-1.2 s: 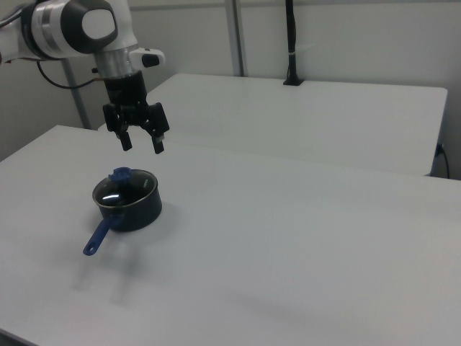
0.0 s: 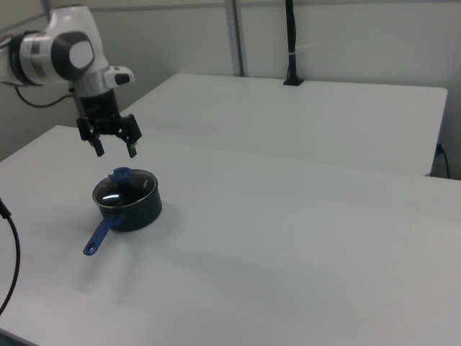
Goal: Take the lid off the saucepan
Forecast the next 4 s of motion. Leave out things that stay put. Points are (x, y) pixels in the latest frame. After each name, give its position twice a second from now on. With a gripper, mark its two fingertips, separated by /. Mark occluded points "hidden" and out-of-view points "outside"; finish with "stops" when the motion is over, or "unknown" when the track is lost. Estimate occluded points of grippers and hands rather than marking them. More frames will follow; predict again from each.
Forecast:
glass lid with blue knob: (125, 187) (125, 187) (125, 187) (125, 187) (130, 188) (158, 201) (186, 214) (207, 225) (222, 234)
gripper: (134, 156)/(104, 155) (133, 170)/(104, 168) (133, 175)/(109, 173) (134, 179)/(111, 178) (132, 180)/(114, 178) (149, 174)/(131, 172) (190, 193)/(170, 189) (225, 227)/(206, 223) (237, 220)/(209, 213)

